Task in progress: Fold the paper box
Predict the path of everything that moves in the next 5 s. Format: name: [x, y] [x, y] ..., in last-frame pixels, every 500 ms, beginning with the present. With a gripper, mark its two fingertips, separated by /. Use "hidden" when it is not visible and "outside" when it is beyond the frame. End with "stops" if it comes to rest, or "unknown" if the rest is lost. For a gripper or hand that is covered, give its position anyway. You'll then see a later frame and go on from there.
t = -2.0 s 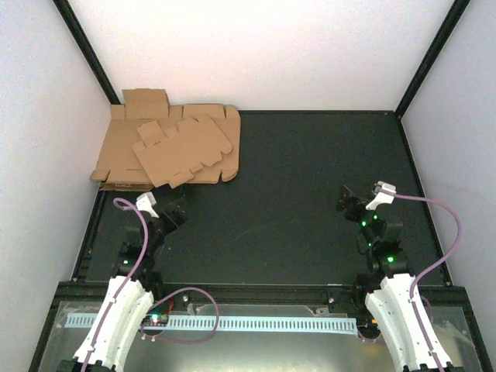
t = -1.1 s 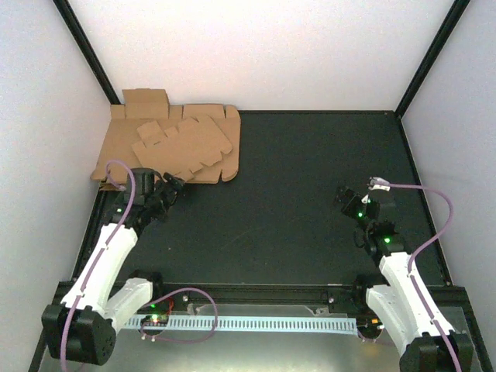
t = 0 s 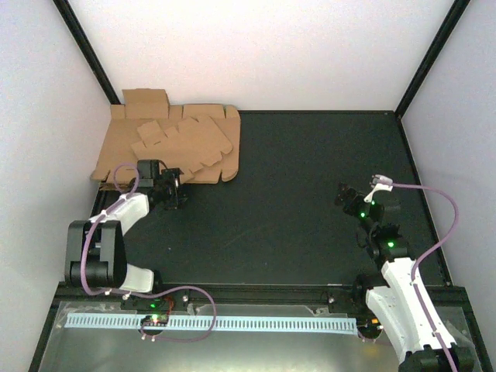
small cardboard box blank: [181, 150] [182, 149] [195, 144] [229, 171] [245, 195] [245, 195] [246, 195] [250, 195] [255, 195] stops
robot's left gripper: [185, 199]/[182, 175] [183, 187]/[182, 184] [185, 174]/[185, 174] [207, 207]/[207, 207] [198, 231]/[209, 211] [183, 193]/[205, 189] [192, 195]/[212, 192] [207, 195]/[216, 193] [209, 197]/[215, 196] [209, 198]/[216, 198] [205, 203]/[217, 200]
robot's right gripper: [339, 184]/[365, 194] [339, 184]/[364, 193] [338, 183]/[363, 192] [317, 183]/[338, 190] [304, 195]/[320, 205] [297, 201]/[313, 209] [296, 200]/[311, 207] stops

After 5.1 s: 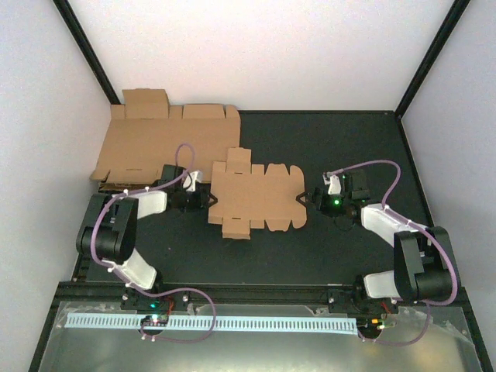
small cardboard box blank: [257, 196] [260, 197] [267, 202] [268, 208] [263, 211] [265, 217] [268, 223] [269, 227] stops
robot's left gripper: [208, 203]/[216, 201] [219, 195]/[219, 195] [226, 194]/[226, 194] [241, 183]/[241, 183] [240, 186]/[240, 186] [244, 190]/[244, 190] [253, 199]/[253, 199] [252, 202]/[252, 202] stops
robot's right gripper: [297, 198]/[313, 204] [296, 198]/[313, 204] [300, 189]/[317, 193] [304, 188]/[323, 191] [292, 209]/[305, 211] [286, 219]/[286, 219] [284, 221]/[284, 221] [284, 210]/[286, 211] [288, 182]/[294, 188] [282, 178]/[289, 188] [283, 181]/[287, 188]

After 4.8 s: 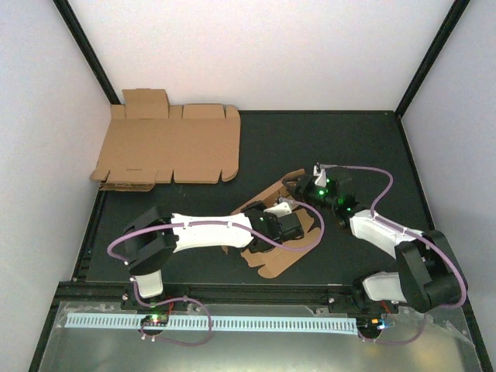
small cardboard box blank: [270, 228] [274, 231] [274, 229] [270, 229] [269, 233] [268, 237] [268, 241] [270, 241] [270, 239] stops
robot's left gripper: [254, 203]/[254, 204] [254, 203]/[256, 207] [257, 206]/[270, 230] [242, 186]/[263, 205] [247, 200]/[263, 212] [245, 208]/[260, 217] [251, 215]/[261, 221] [251, 215]/[260, 220] [251, 213]/[261, 218] [251, 212]/[260, 218] [246, 206]/[263, 217]
robot's right gripper: [283, 181]/[288, 188] [284, 184]/[285, 184] [284, 182]/[284, 182] [281, 186]/[281, 186] [279, 193]/[280, 193] [280, 197]/[280, 197] [280, 196]/[280, 196] [279, 195]/[283, 197] [275, 193]/[284, 201] [265, 199]/[270, 204] [267, 205]/[267, 205]

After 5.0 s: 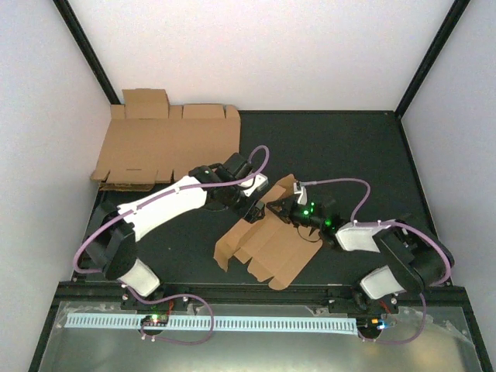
small cardboard box blank: [270, 236] [270, 234] [270, 234] [268, 234] [263, 230] [256, 226] [253, 226] [257, 229] [262, 232] stops
robot's left gripper: [245, 205]/[263, 216] [244, 207]/[260, 217] [250, 215]/[262, 222] [251, 217]/[260, 223] [246, 213]/[256, 219] [245, 208]/[255, 215] [243, 209]/[253, 216] [246, 213]/[256, 220] stops
robot's right gripper: [267, 205]/[267, 205] [268, 206]/[268, 206] [267, 206]/[267, 206] [266, 206]/[268, 207] [272, 210]/[276, 212] [275, 231]/[275, 231] [269, 229]/[269, 229] [269, 227]/[270, 228] [277, 215]/[278, 216] [288, 199]/[288, 199] [286, 199]/[286, 199]

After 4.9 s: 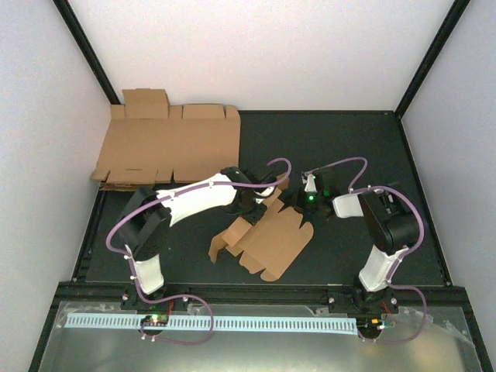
robot's right gripper: [286, 199]/[286, 199] [282, 200]/[283, 200] [276, 207]/[276, 207] [272, 210]/[272, 210] [276, 209]/[276, 209] [278, 207]/[278, 207] [289, 196]/[289, 196] [286, 182]/[286, 183] [275, 186]/[275, 186] [274, 194]/[274, 194] [274, 199]/[274, 199]

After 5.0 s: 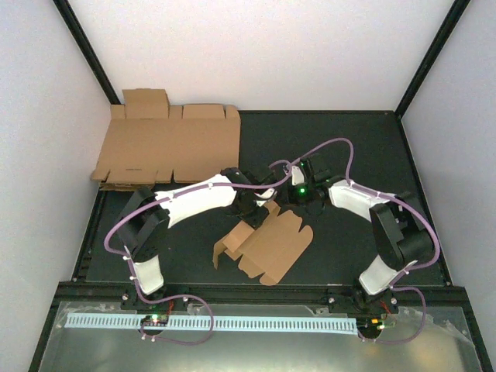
small cardboard box blank: [263, 236] [266, 239] [268, 241] [267, 243] [265, 243] [264, 241] [262, 238] [261, 239] [257, 240] [251, 240] [248, 241]
robot's right gripper: [274, 199]/[274, 199] [276, 199]/[276, 199] [278, 201]/[279, 201] [276, 204]/[277, 204] [273, 206]/[273, 206] [278, 204]/[278, 204] [293, 194]/[294, 194] [285, 187]/[309, 176] [285, 191]/[305, 177] [279, 194]/[291, 183] [279, 200]/[286, 192]

